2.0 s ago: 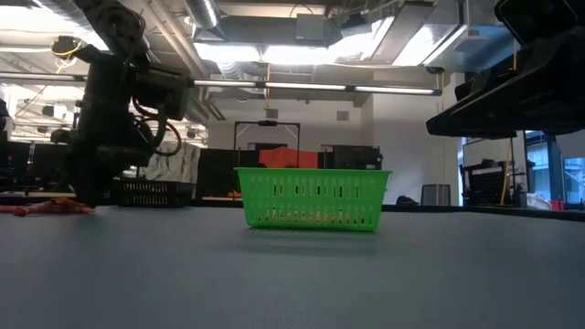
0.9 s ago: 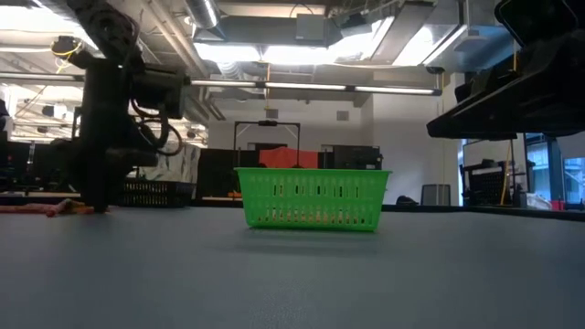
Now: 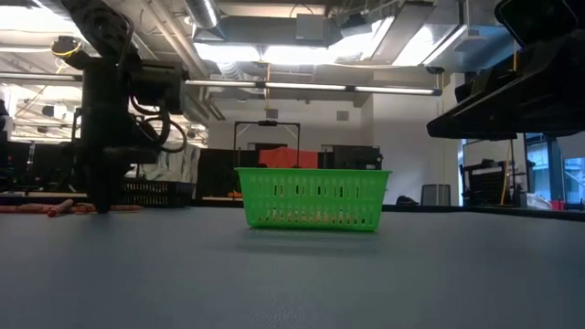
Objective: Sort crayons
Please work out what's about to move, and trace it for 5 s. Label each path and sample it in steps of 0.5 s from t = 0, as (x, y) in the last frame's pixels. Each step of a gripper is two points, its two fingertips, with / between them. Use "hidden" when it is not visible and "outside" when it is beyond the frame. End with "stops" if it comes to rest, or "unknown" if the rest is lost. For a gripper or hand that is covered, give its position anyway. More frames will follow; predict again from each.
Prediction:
red-orange crayon: (113, 208) (163, 165) (232, 105) (301, 44) hidden hidden hidden hidden hidden hidden hidden
green crayon: hidden (111, 209) (123, 209) (136, 209) stops
robot's left gripper: (102, 212)/(102, 212) (155, 169)/(155, 170) (228, 83)/(228, 81) (306, 43)/(306, 42) (346, 17)/(346, 15) (338, 38)/(339, 28) (328, 33)/(325, 20) (329, 35)/(326, 21) (328, 35)/(327, 21) (272, 59)/(274, 46) (178, 135)/(185, 134)
robot's right gripper: (452, 128)/(430, 133) (452, 96)/(428, 109) (393, 38)/(372, 69) outside/(333, 22) outside outside outside outside outside outside (518, 84)/(494, 94)

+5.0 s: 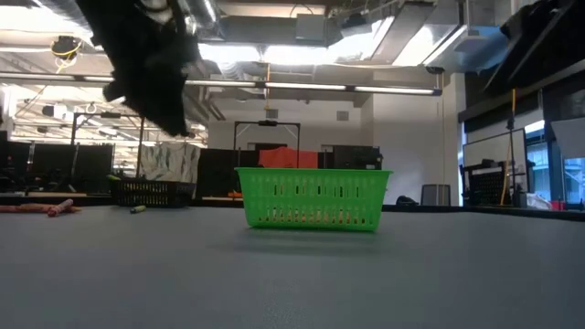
green crayon: (138, 209) (138, 209) (138, 209) (137, 209) (137, 209) (157, 191) (209, 109) (229, 85) (188, 125) hidden hidden
robot's left gripper: (178, 135)/(185, 134) (149, 168)/(160, 168) (136, 195)/(148, 195) (130, 212)/(142, 212) (135, 212)/(138, 212) (158, 192)/(159, 192) (233, 95)/(233, 95) (239, 78)/(240, 78) (176, 141)/(177, 141) (164, 157)/(165, 157) (160, 158)/(166, 160)
robot's right gripper: (518, 84)/(494, 94) (517, 88)/(490, 95) (518, 89)/(490, 95) (515, 88)/(488, 94) (523, 89)/(493, 96) (533, 86)/(500, 96) (474, 39)/(451, 50) (368, 30)/(361, 41) (331, 114)/(327, 111) (281, 157)/(275, 151) (283, 162)/(277, 160)

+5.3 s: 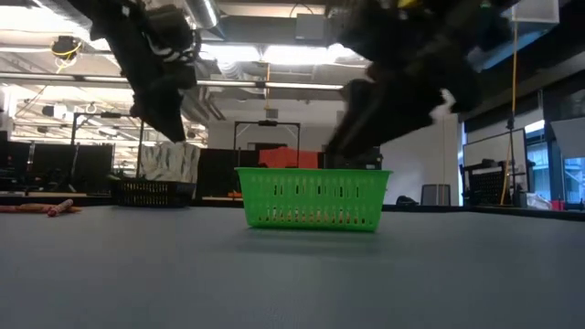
pinkish red crayon: (60, 208) (60, 208) (60, 208) (60, 208) (60, 209) (71, 211) (124, 164) (179, 120) (237, 86) (274, 73) (276, 72)
robot's left gripper: (177, 142)/(182, 140) (130, 144)/(136, 141) (76, 142)/(87, 138) (48, 182)/(65, 183) (52, 217)/(70, 216) (64, 215)/(68, 215) (113, 181)/(113, 181) (179, 114)/(179, 113) (234, 94)/(234, 94) (273, 89)/(273, 89) (271, 82)/(270, 82)
robot's right gripper: (341, 155)/(326, 154) (391, 131)/(377, 132) (407, 115)/(386, 122) (407, 115)/(386, 121) (408, 117)/(386, 122) (408, 117)/(386, 123) (408, 119)/(387, 125) (403, 102)/(382, 111) (390, 58)/(367, 83) (365, 38)/(350, 65) (293, 30)/(289, 57)

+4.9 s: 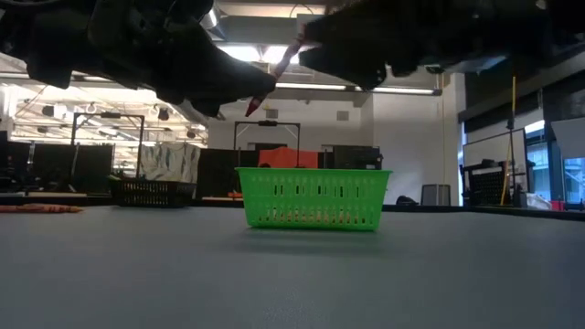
pinkish red crayon: (276, 73) (273, 66) (289, 81) (304, 96) (316, 117) (316, 164) hidden hidden hidden hidden hidden
robot's left gripper: (272, 86)/(272, 86) (272, 79)/(272, 78) (273, 72)/(273, 71) (271, 85)/(266, 76) (248, 113)/(245, 110) (236, 111)/(234, 109) (235, 113)/(233, 112) (235, 113)/(233, 112) (239, 100)/(240, 94) (173, 114)/(173, 112) (65, 148)/(64, 150)
robot's right gripper: (305, 38)/(300, 63) (284, 12)/(279, 32) (279, 28)/(278, 30) (286, 51)/(285, 53) (312, 99)/(311, 99) (322, 169)/(322, 170) (314, 162)/(310, 166) (375, 94)/(361, 105) (439, 60)/(411, 83) (485, 51)/(446, 75) (475, 56)/(440, 77)

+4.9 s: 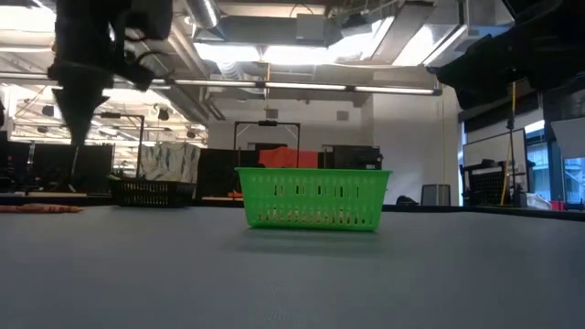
red crayon: (20, 209) (20, 209) (20, 209) (23, 209) (39, 202) (104, 166) (170, 131) (274, 79) (334, 65) (349, 57) (343, 64)
robot's left gripper: (79, 142)/(78, 144) (49, 176)/(50, 179) (31, 193)/(30, 196) (37, 204)/(34, 207) (38, 209)/(37, 209) (65, 193)/(65, 193) (183, 116)/(183, 116) (281, 62)/(281, 61) (340, 35)/(340, 34) (344, 38)/(344, 38) (328, 35)/(327, 27)
robot's right gripper: (475, 56)/(440, 77) (466, 62)/(435, 81) (465, 64)/(435, 82) (465, 64)/(435, 83) (465, 64)/(435, 83) (466, 65)/(435, 83) (461, 50)/(431, 71) (429, 47)/(408, 69) (382, 50)/(370, 74) (330, 91)/(326, 97) (327, 89)/(326, 90)

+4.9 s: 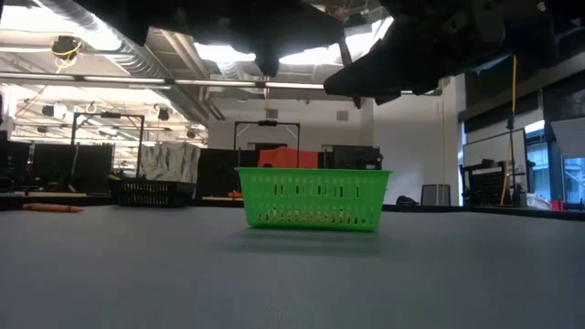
red crayon: (347, 59) (325, 80) (304, 124) hidden hidden hidden hidden hidden hidden hidden hidden
robot's left gripper: (340, 34)/(340, 30) (254, 75)/(252, 71) (210, 60)/(206, 52) (207, 63)/(201, 54) (207, 62)/(202, 54) (237, 96)/(236, 90) (148, 129)/(144, 128) (85, 180)/(74, 183) (76, 197)/(68, 199) (74, 209)/(62, 210) (68, 210)/(62, 210)
robot's right gripper: (327, 88)/(326, 91) (315, 110)/(315, 111) (299, 147)/(299, 148) (312, 175)/(312, 176) (325, 141)/(322, 145) (431, 103)/(414, 110) (448, 101)/(429, 108) (448, 102)/(429, 109) (446, 97)/(427, 105) (446, 101)/(427, 108) (442, 124)/(423, 129)

